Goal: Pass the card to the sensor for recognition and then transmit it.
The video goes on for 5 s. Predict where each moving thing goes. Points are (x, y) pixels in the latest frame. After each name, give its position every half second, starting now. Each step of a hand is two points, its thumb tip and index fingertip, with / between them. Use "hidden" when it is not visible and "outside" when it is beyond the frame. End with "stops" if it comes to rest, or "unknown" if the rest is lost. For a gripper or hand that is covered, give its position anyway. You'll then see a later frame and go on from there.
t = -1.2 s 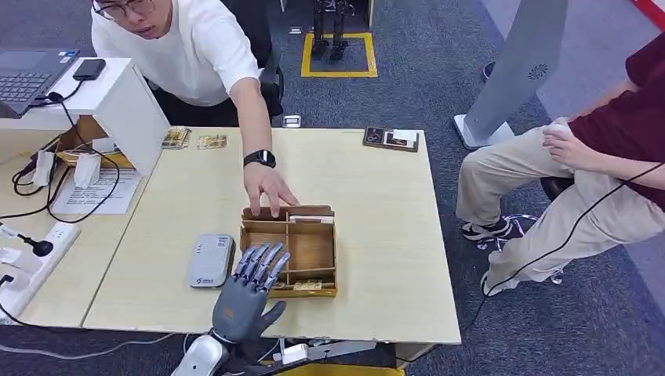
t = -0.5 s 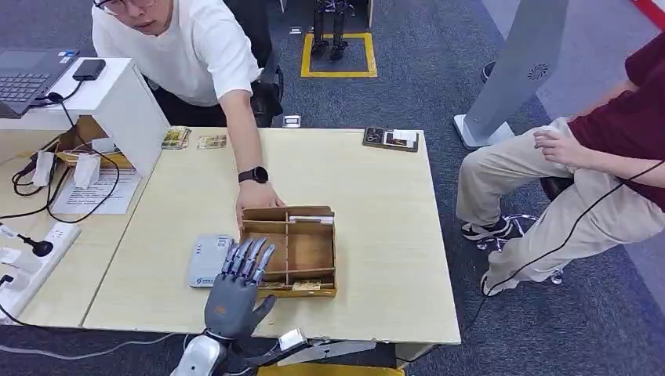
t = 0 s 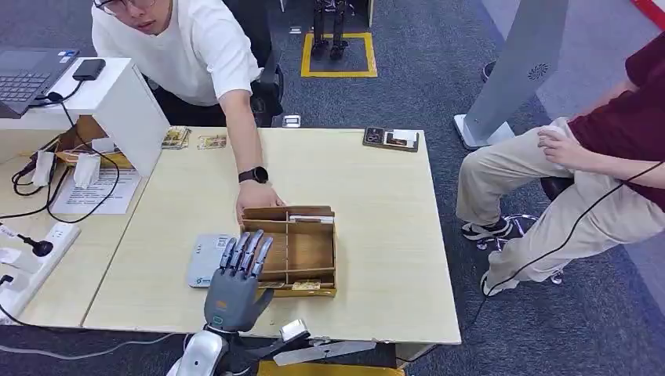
robot hand: (271, 291)/(271, 238) (281, 298)/(286, 248) (281, 301)/(288, 250) (279, 300)/(286, 250) (272, 293)/(278, 256) (265, 285)/(270, 268) (263, 284)/(269, 273) (266, 285)/(272, 275) (266, 284)/(273, 275) (262, 279)/(269, 272) (257, 275)/(264, 269)
human hand on the right: (548, 130)/(538, 134) (548, 131)/(540, 136) (546, 133)/(537, 138) (544, 136)/(535, 141) (543, 138)/(534, 143) (544, 139)/(534, 144) (544, 139)/(535, 144) (546, 135)/(536, 141) (548, 133)/(536, 138) (549, 132)/(537, 137) (562, 120)/(548, 125)

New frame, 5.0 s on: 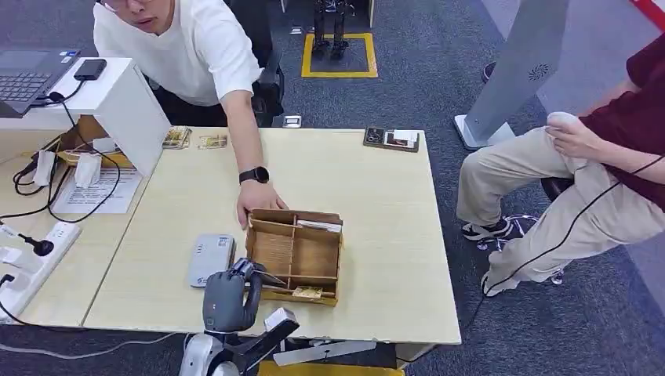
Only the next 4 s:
yellow picture card: (269, 276) (256, 264) (234, 245) (210, 225) (208, 201) (219, 190) (237, 181) (243, 170) (218, 149)
white handheld controller: (564, 128) (586, 101) (590, 85) (581, 80) (557, 77) (547, 76) (549, 72) (577, 70) (621, 75)
robot hand: (257, 275)/(264, 269) (238, 263)/(248, 257) (212, 250)/(226, 241) (195, 234)/(208, 222) (184, 213)/(197, 200) (198, 199)/(210, 189) (218, 189)/(223, 178) (233, 191)/(207, 170) (225, 199)/(149, 163)
human hand with wristwatch: (244, 228)/(268, 221) (246, 227)/(268, 220) (239, 176)/(246, 201) (232, 167)/(243, 216) (236, 166)/(230, 210) (236, 175)/(224, 197) (243, 178)/(228, 188) (244, 164)/(232, 173) (218, 137)/(215, 145)
human hand on the right: (562, 120)/(548, 125) (593, 98)/(574, 98) (597, 80)/(574, 83) (584, 73)/(563, 76) (569, 68)/(543, 69) (560, 65)/(532, 67) (563, 62)/(533, 63) (593, 62)/(565, 59) (635, 67)/(611, 63)

